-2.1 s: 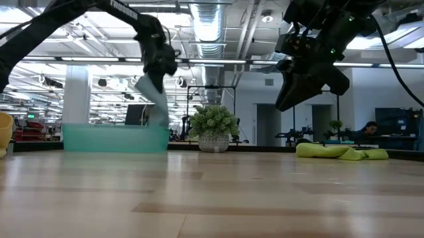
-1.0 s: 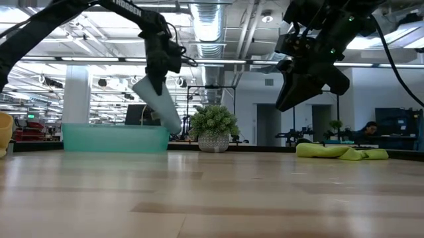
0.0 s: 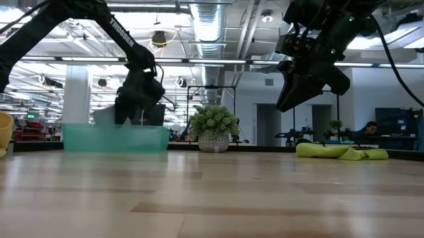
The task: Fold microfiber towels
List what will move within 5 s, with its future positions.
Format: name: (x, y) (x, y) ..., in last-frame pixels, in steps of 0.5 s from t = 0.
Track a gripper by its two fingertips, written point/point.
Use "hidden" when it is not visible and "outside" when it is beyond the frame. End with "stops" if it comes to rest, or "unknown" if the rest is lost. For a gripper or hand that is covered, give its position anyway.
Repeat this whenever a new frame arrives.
light blue towel: (123, 124) (117, 126) (111, 128) (111, 128) (116, 133) (120, 136) (123, 137) stops
robot's left gripper: (116, 128)/(116, 128) (101, 127)/(103, 127) (111, 110)/(119, 112) (113, 119)/(114, 119) (120, 143)/(120, 143) (159, 145)/(159, 145) (151, 131)/(151, 131) (107, 136)/(107, 136) (143, 109)/(143, 109) (186, 86)/(186, 86) (197, 126)/(197, 126)
robot's right gripper: (282, 111)/(277, 108) (282, 111)/(277, 108) (282, 111)/(278, 109) (283, 111)/(278, 109) (282, 111)/(278, 109) (282, 111)/(278, 108) (282, 111)/(278, 108) (282, 111)/(278, 109) (294, 91)/(293, 89) (310, 119)/(309, 117) (328, 161)/(326, 159)

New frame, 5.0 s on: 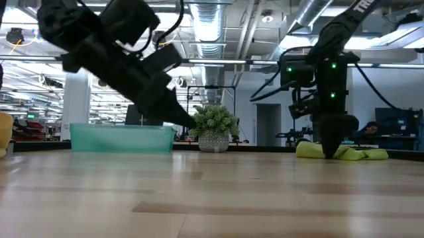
lime green towel: (340, 152) (275, 129) (288, 141) (325, 145) (315, 149) (351, 149) (374, 160) (374, 162) (309, 127) (313, 135) (318, 143)
robot's left gripper: (197, 126)/(197, 126) (204, 102)/(204, 102) (186, 97)/(186, 97) (216, 107)/(217, 109) (230, 144)/(232, 145) (257, 120)/(257, 120) (298, 146)/(306, 147) (314, 165)/(316, 165) (301, 56)/(301, 56) (309, 80)/(309, 80) (280, 106)/(281, 110)
robot's right gripper: (328, 161)/(326, 159) (274, 97)/(274, 97) (307, 126)/(299, 126) (354, 141)/(336, 137) (330, 152)/(327, 150) (357, 115)/(351, 114) outside/(393, 142) (409, 80)/(368, 84) (357, 86)/(343, 84) (351, 94)/(341, 90) (345, 115)/(335, 109)

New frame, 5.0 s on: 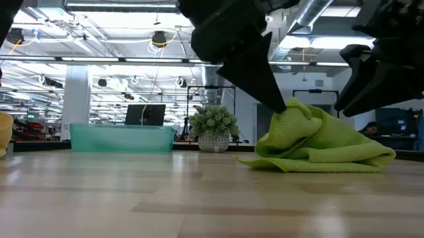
lime green towel: (318, 143) (319, 144) (319, 146) (319, 149) (312, 136) (294, 128) (273, 131) (241, 146) (232, 144) (273, 139) (275, 142)
robot's left gripper: (280, 106)/(281, 110) (288, 87)/(300, 90) (279, 117)/(286, 122) (305, 112)/(309, 122) (302, 107)/(303, 109) outside (223, 52)/(223, 52) (181, 92)/(181, 92) (178, 96)/(178, 96) (180, 90)/(180, 90) (179, 118)/(179, 118)
robot's right gripper: (345, 115)/(335, 109) (344, 115)/(334, 109) (344, 114)/(334, 109) (342, 112)/(333, 107) (341, 111)/(332, 105) (361, 72)/(351, 70) (363, 99)/(352, 95) (341, 167)/(328, 158) (319, 165)/(313, 159) (316, 126)/(315, 126) (324, 137)/(322, 137)

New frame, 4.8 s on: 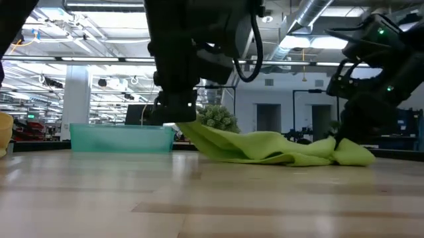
lime green towel: (269, 147) (285, 134) (204, 114) (208, 114) (206, 112) (270, 75) (275, 104) (261, 136) (257, 139) (283, 134) (317, 128)
robot's left gripper: (181, 117)/(181, 117) (198, 70)/(198, 70) (197, 26)/(197, 26) (212, 23)/(212, 23) (211, 25)/(211, 25) outside (196, 59)/(196, 59) (190, 95)/(190, 95) (190, 97)/(190, 97) outside outside
robot's right gripper: (329, 150)/(329, 150) (347, 60)/(338, 66) (335, 64)/(330, 67) (335, 105)/(303, 101) (258, 165)/(247, 151) (340, 20)/(338, 20) (320, 118)/(320, 118) (312, 115)/(315, 116) (327, 103)/(322, 108) (392, 8)/(369, 22) (371, 32)/(344, 44)

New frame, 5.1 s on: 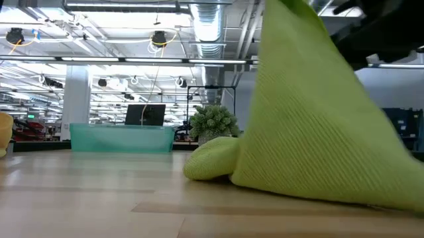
lime green towel: (310, 131) (268, 116) (264, 85) (349, 104) (380, 114) (367, 110) (326, 92) (285, 73) (281, 111) (297, 151) (301, 158)
robot's left gripper: outside outside outside outside (282, 25)/(294, 20) (348, 53)/(360, 51) outside (274, 2)/(274, 2) outside (272, 18)/(272, 18) (311, 76)/(311, 76)
robot's right gripper: (349, 43)/(324, 55) (318, 67)/(305, 73) (310, 20)/(309, 21) outside (360, 10)/(359, 11) (402, 4)/(399, 5) (404, 1)/(401, 2) (297, 18)/(297, 18) (271, 37)/(270, 37) (349, 168)/(330, 162) (391, 131)/(363, 127)

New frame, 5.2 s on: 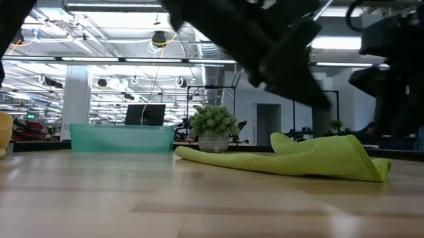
lime green towel: (301, 158) (301, 158) (297, 159) (277, 136) (250, 114) (228, 107) (212, 105) (180, 101) (156, 103) (166, 100) (163, 101)
robot's left gripper: (322, 106)/(327, 107) (331, 152)/(336, 152) (334, 160)/(335, 160) (283, 105)/(283, 105) (227, 18)/(227, 18) (237, 10)/(237, 10) (241, 15)/(241, 15) (201, 36)/(201, 36) (211, 26)/(211, 26) (213, 29)/(213, 29) (207, 34)/(207, 34)
robot's right gripper: (396, 138)/(377, 135) (421, 119)/(400, 119) outside/(411, 117) outside/(409, 114) (404, 126)/(364, 129) (346, 144)/(324, 142) (316, 146)/(308, 141) (302, 156)/(289, 152) (255, 122)/(248, 127) (221, 151)/(220, 152) (269, 130)/(255, 138)

